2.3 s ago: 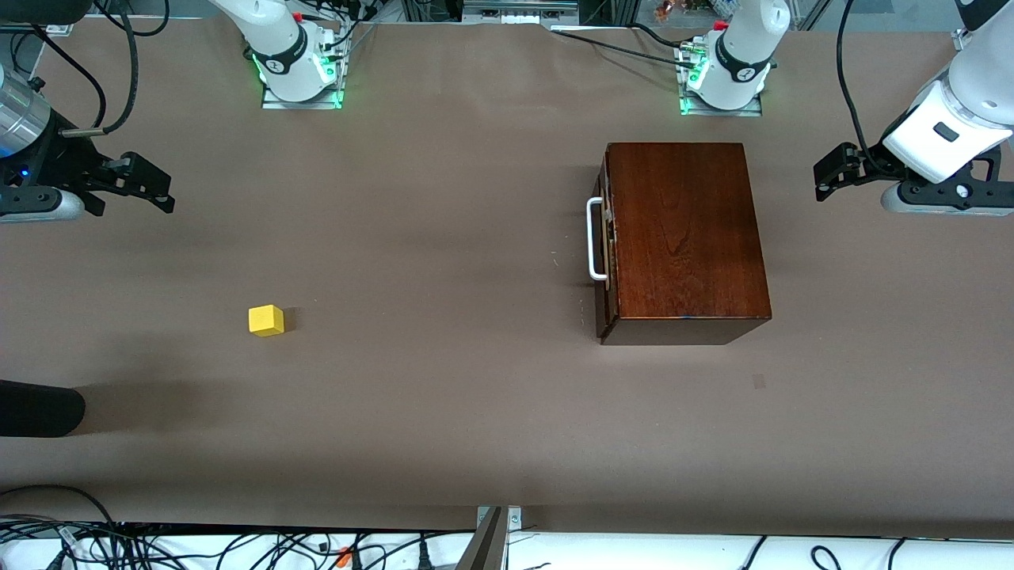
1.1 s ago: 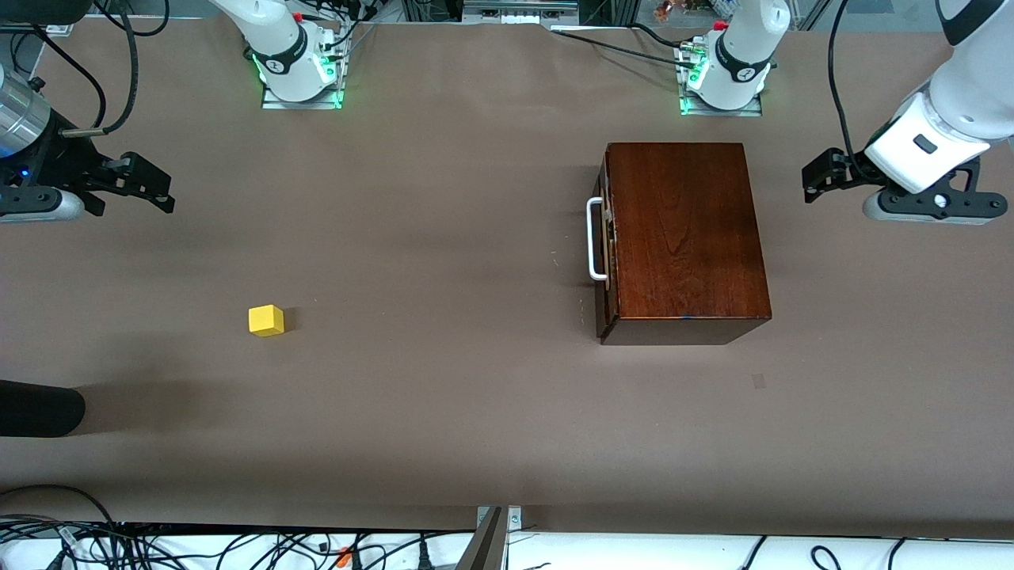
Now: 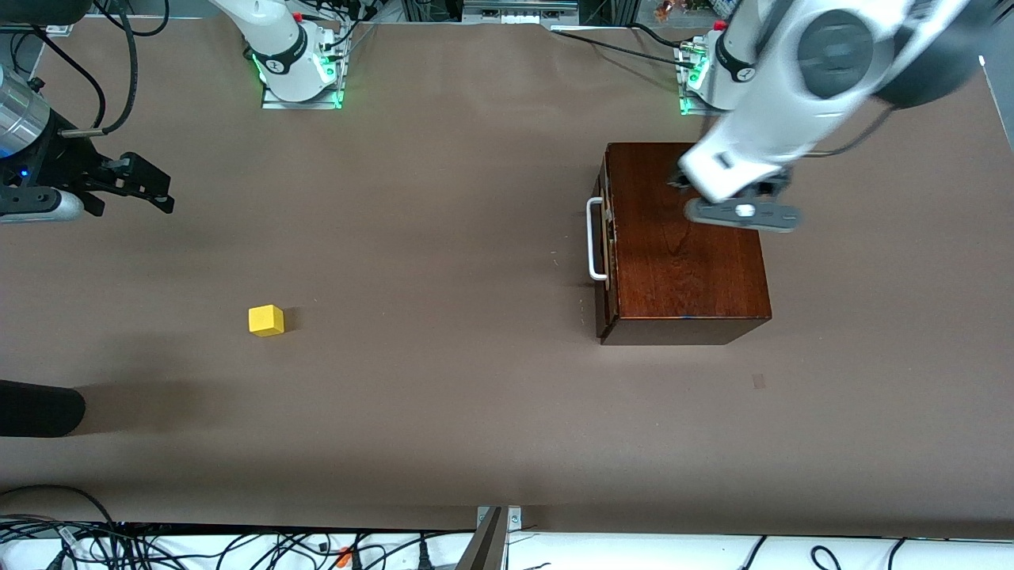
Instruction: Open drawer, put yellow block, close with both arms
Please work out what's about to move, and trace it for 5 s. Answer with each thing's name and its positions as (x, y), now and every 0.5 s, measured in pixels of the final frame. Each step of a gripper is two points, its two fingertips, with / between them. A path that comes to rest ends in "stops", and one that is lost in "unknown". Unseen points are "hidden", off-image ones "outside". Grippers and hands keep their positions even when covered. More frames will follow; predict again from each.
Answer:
wooden drawer with white handle: (631, 239) (631, 239) (631, 239) (631, 239) (631, 239) (629, 239) (627, 239) (616, 239) (601, 239) stops
robot's left gripper: (682, 188)/(741, 195) (576, 218)/(628, 219) (559, 249)/(606, 244) (556, 245)/(600, 239) (562, 241)/(603, 233) (557, 239)/(597, 233) (553, 244)/(594, 237) (534, 247)/(576, 241) (520, 248)/(563, 242) stops
robot's right gripper: (104, 210)/(168, 208) (103, 210)/(167, 208) (103, 210)/(167, 208) (103, 210)/(167, 208) (103, 210)/(167, 208) (104, 215)/(168, 212) (125, 237)/(186, 234) (164, 276)/(219, 270) (198, 310)/(248, 303) (223, 324)/(269, 318) (237, 326)/(280, 321)

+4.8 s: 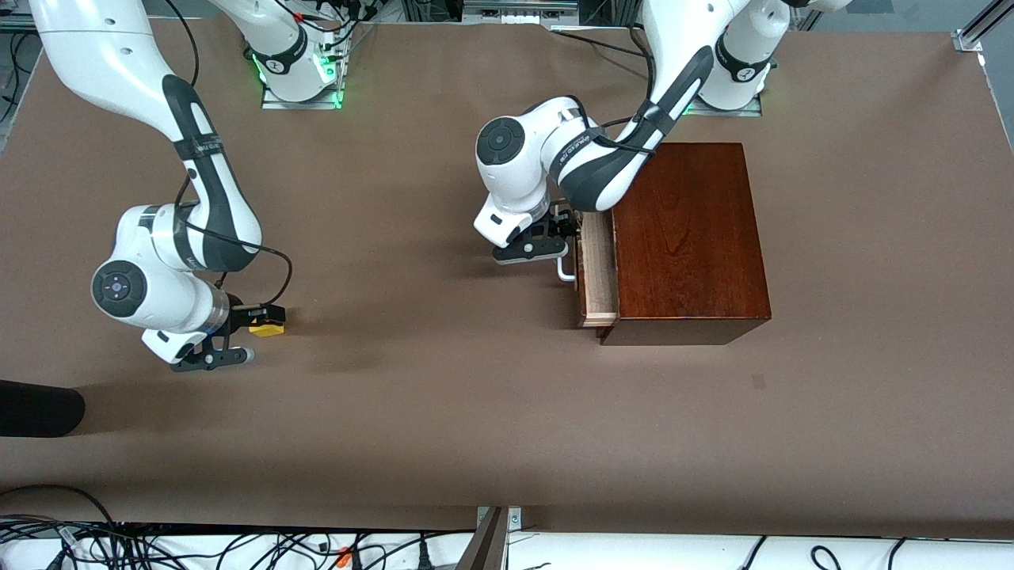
yellow block: (266, 320) (266, 320) (266, 320) (263, 321) (263, 321) (256, 330) (295, 314) (409, 261) (505, 234) (569, 191) (582, 200)
robot's left gripper: (518, 247)/(560, 241) (516, 246)/(559, 240) (513, 243)/(556, 238) (514, 241)/(556, 236) (514, 231)/(559, 228) (560, 219)/(614, 218) (712, 229)/(777, 237) (805, 213)/(871, 221) (818, 214)/(882, 218) (824, 202)/(889, 207) (824, 201)/(890, 207)
robot's right gripper: (232, 327)/(276, 321) (234, 324)/(276, 319) (239, 322)/(275, 317) (244, 321)/(273, 317) (246, 322)/(270, 319) (237, 330)/(264, 326) (272, 316)/(300, 307) (392, 274)/(416, 258) (495, 236)/(514, 215) (561, 198)/(572, 175) (579, 208)/(584, 185)

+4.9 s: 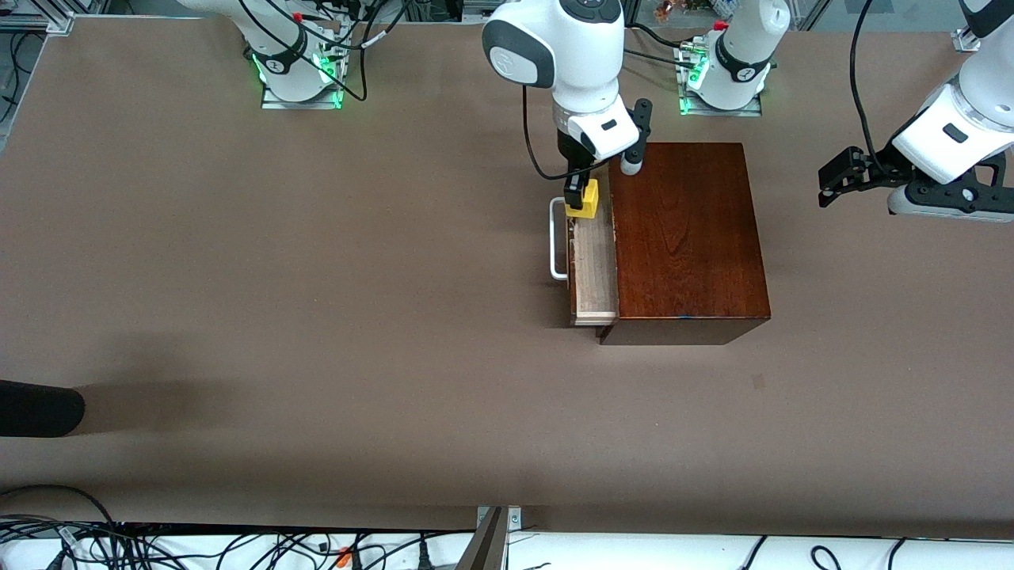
yellow block: (581, 199) (585, 204) (589, 208) (593, 212) (592, 216) stops
robot's right gripper: (576, 206)/(582, 184) (587, 217)/(590, 194) (592, 215)/(593, 193) (590, 220)/(591, 198) (589, 226)/(590, 204) (587, 231)/(588, 205) (583, 231)/(586, 193) (527, 207)/(545, 162) (287, 237)/(342, 193) (143, 210)/(208, 182) (139, 193)/(201, 176)

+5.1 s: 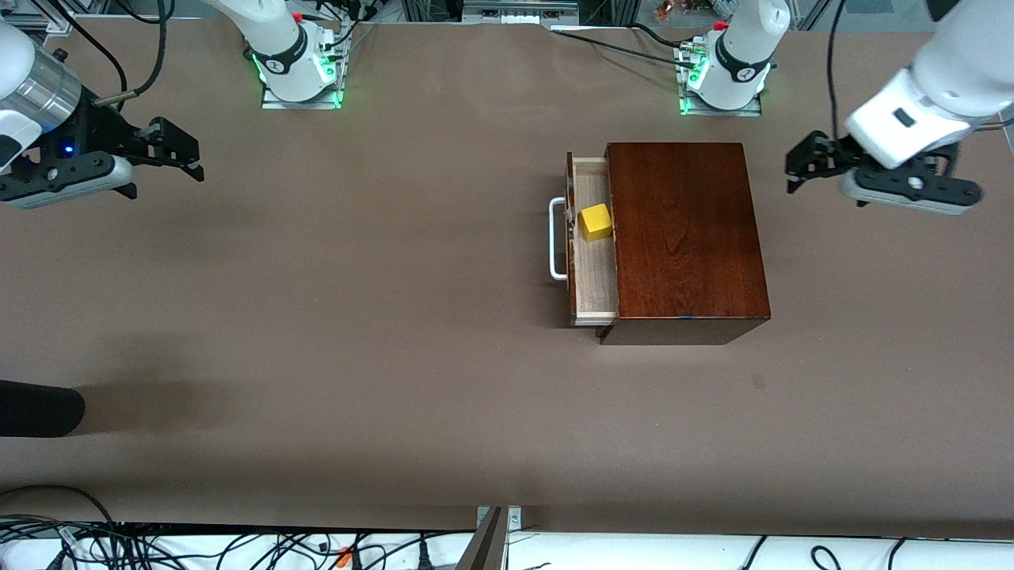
wooden drawer with white handle: (593, 239) (593, 239) (593, 239) (593, 239) (593, 239) (608, 239) (622, 239) (626, 239) stops
robot's left gripper: (796, 188)/(861, 199) (680, 173)/(735, 199) (555, 164)/(589, 205) (506, 200)/(516, 244) (531, 224)/(528, 267) (557, 223)/(554, 266) (574, 226)/(571, 270) (578, 227)/(576, 271) (581, 227)/(579, 271) (580, 228)/(579, 272) (569, 211)/(586, 257)
robot's right gripper: (137, 193)/(199, 177) (99, 195)/(162, 184) (109, 199)/(172, 187) (109, 200)/(172, 188) (111, 199)/(174, 187) (112, 188)/(173, 179) stops

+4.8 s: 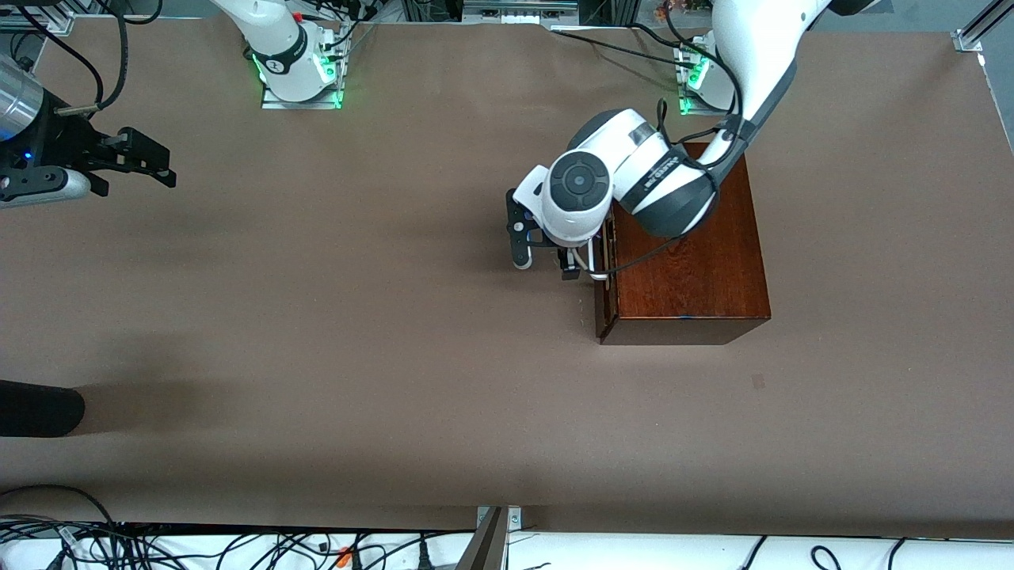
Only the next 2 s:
robot's left gripper: (562, 221)/(568, 266) (617, 207)/(648, 251) (739, 213)/(790, 249) (819, 201)/(884, 211) (828, 199)/(892, 204)

